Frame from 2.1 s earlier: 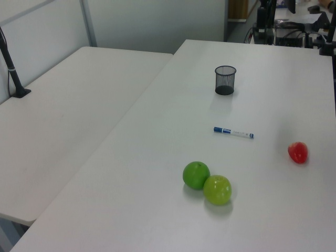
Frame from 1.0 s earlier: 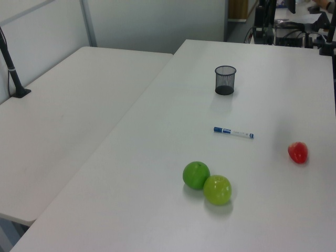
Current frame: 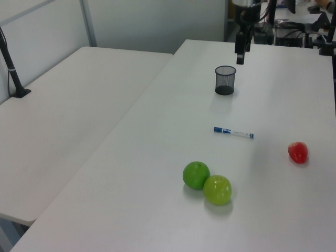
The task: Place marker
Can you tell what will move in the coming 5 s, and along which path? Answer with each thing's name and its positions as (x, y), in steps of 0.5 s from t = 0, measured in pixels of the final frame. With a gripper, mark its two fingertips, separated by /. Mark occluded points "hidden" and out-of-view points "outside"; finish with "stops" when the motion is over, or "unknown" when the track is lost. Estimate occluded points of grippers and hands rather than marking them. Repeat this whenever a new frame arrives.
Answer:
blue and white marker: (234, 133) (234, 133) (234, 133) (234, 133) (234, 133) (234, 131) (234, 130) (234, 119) (240, 90) (252, 58) (257, 49)
gripper: (246, 52)/(240, 63) (237, 77)/(232, 89) (234, 104)/(229, 117) (232, 116)/(226, 129) (229, 124)/(225, 135) (228, 128)/(225, 133) (227, 129)/(226, 132) (227, 122)/(226, 124) (231, 89)/(230, 91) (243, 57)/(242, 59) (250, 49)/(249, 51)

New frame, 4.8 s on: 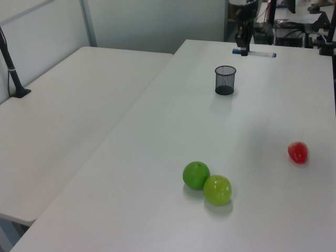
blue and white marker: (254, 54) (262, 41) (247, 36) (230, 44) (222, 52) (219, 59) (219, 64) (222, 74) (223, 77) stops
gripper: (246, 53)/(245, 55) (255, 41)/(253, 42) (240, 34)/(239, 35) (224, 41)/(222, 42) (215, 50)/(214, 51) (215, 56)/(213, 58) (215, 60)/(213, 62) (215, 61)/(212, 64) (219, 57)/(210, 65) (217, 54)/(207, 62) (209, 44)/(201, 53)

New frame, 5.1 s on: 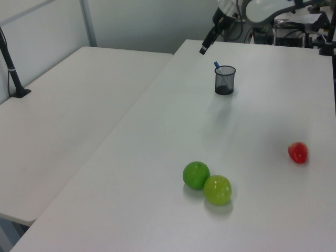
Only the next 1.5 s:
gripper: (210, 44)/(202, 53) (235, 41)/(230, 52) (261, 36)/(259, 47) (265, 37)/(262, 47)

